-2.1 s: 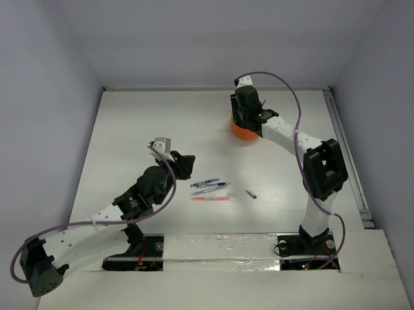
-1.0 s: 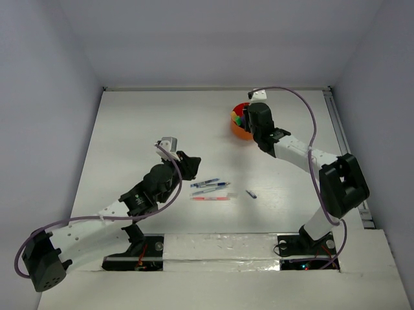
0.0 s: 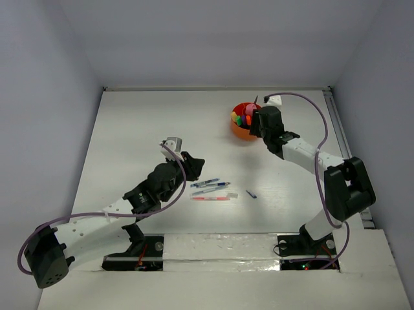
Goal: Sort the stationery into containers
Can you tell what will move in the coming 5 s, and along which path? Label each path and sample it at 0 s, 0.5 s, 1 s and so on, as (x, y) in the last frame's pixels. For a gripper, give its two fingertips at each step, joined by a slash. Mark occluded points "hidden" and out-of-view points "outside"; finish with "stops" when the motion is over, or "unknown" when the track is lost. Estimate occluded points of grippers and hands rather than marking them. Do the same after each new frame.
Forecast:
left gripper: (205, 160)/(201, 170) (205, 161)/(201, 171) (204, 162)/(201, 172) (205, 166)/(202, 176) (206, 174)/(204, 182) (213, 189)/(209, 196) (219, 193)/(215, 202) (225, 194)/(218, 205) (230, 190)/(220, 207) (233, 188)/(222, 208) (235, 189)/(225, 210)
right gripper: (252, 126)/(251, 134) (254, 125)/(253, 133) (257, 125)/(255, 132) (266, 122)/(264, 130) (267, 130)/(269, 137) (266, 140)/(270, 148) (260, 153)/(267, 160) (258, 159)/(265, 166) stops

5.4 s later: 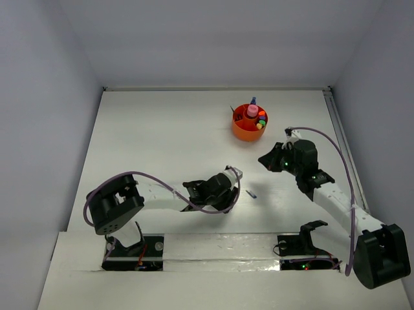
pink pen: hidden hidden (210, 202) (210, 202) (211, 203) (210, 204) (209, 205) (213, 175) (235, 123) hidden hidden
left gripper: (236, 190)/(226, 211) (230, 178)/(227, 197) (218, 161)/(222, 176) (204, 160)/(196, 179) (191, 160)/(184, 181) (186, 160)/(179, 182) (187, 160)/(180, 182) (193, 164)/(185, 185) (211, 174)/(204, 191) (215, 173)/(206, 189) (214, 179)/(206, 192)
right gripper: (258, 159)/(266, 167) (251, 163)/(260, 171) (234, 174)/(245, 181) (209, 188)/(221, 197) (197, 187)/(210, 202) (189, 189)/(203, 207) (200, 201)/(204, 205) (209, 173)/(213, 177) (235, 125)/(238, 128) (237, 119)/(242, 121) (238, 119)/(244, 122)

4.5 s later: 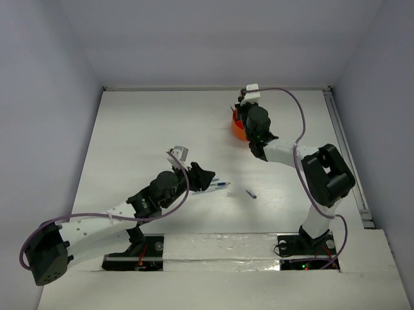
pale blue pen: (209, 191) (209, 191) (209, 191) (209, 191) (209, 191) (209, 191) (210, 191) (212, 193) (216, 196) (225, 183) (225, 172)
left gripper: (215, 172)/(206, 189) (214, 179)/(206, 192) (212, 181)/(206, 193) (210, 181)/(205, 193) (209, 181)/(205, 193) (211, 181)/(206, 196) (213, 181)/(208, 196) (215, 186)/(210, 197) (216, 191)/(213, 198) (223, 180)/(225, 185) (224, 170)/(226, 174)
right gripper: (237, 119)/(242, 121) (238, 119)/(244, 122) (241, 119)/(246, 125) (246, 119)/(249, 128) (250, 119)/(251, 132) (250, 122)/(251, 136) (250, 123)/(251, 137) (250, 123)/(251, 137) (250, 123)/(253, 139) (233, 142)/(244, 156) (229, 158)/(242, 168)

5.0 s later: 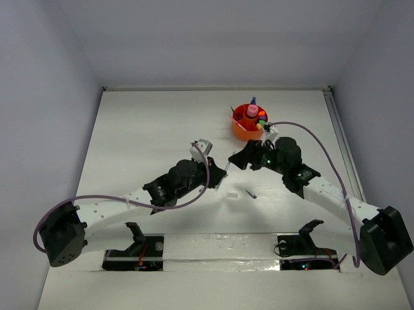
pale blue pen: (225, 171) (226, 172) (228, 152) (244, 121) (250, 112) hidden (241, 125) stops
left gripper: (224, 170)/(226, 174) (225, 171)/(227, 174) (227, 169)/(222, 178) (216, 178)/(211, 187) (211, 181)/(207, 192) (209, 180)/(206, 192) (212, 179)/(208, 194) (214, 177)/(209, 194) stops
right gripper: (228, 159)/(242, 169) (226, 158)/(230, 162) (228, 141)/(232, 145) (244, 114)/(247, 119) (247, 114)/(251, 117) (246, 116)/(249, 120) (248, 119)/(254, 123) (249, 137)/(254, 148) (248, 150)/(255, 162) (249, 174)/(258, 180) (252, 195)/(261, 197)

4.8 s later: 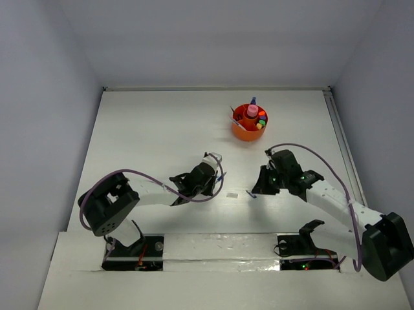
blue pen cap: (251, 194) (251, 194) (251, 194) (251, 194) (251, 194) (253, 189) (255, 185) (254, 183) (251, 178) (249, 173) (248, 173)
right gripper: (252, 191)/(260, 194) (254, 200)/(261, 201) (256, 202)/(263, 202) (255, 198)/(262, 199) (252, 198)/(258, 199) (250, 188)/(257, 189) (251, 182)/(258, 183) (251, 182)/(258, 184) (249, 179)/(254, 182) (248, 171)/(255, 176) (253, 174)/(260, 175)

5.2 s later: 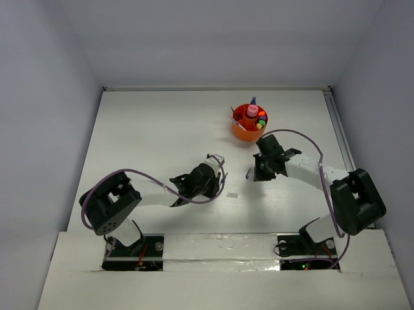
clear pen with blue grip: (220, 186) hidden hidden hidden (218, 187) (218, 187) (217, 188) (219, 183) (224, 181) (231, 176) (231, 176)
blue pen cap: (248, 173) (248, 173) (247, 171) (248, 169) (248, 169) (248, 169) (249, 169) (250, 169) (244, 151) (240, 153) (239, 155)
left gripper: (219, 180)/(215, 196) (223, 185)/(217, 199) (223, 185)/(217, 199) (224, 185)/(218, 199) (225, 185)/(219, 198) (226, 185)/(220, 196) (223, 188)/(217, 198) (218, 182)/(220, 186) (223, 180)/(226, 183) (230, 174)/(232, 178) (230, 174)/(232, 178)
right gripper: (254, 180)/(261, 180) (252, 182)/(259, 181) (243, 174)/(250, 174) (240, 167)/(249, 167) (241, 164)/(251, 163) (240, 168)/(250, 165) (245, 169)/(250, 167) (246, 167)/(250, 165) (242, 147)/(245, 151) (239, 148)/(242, 151) (238, 150)/(241, 153)

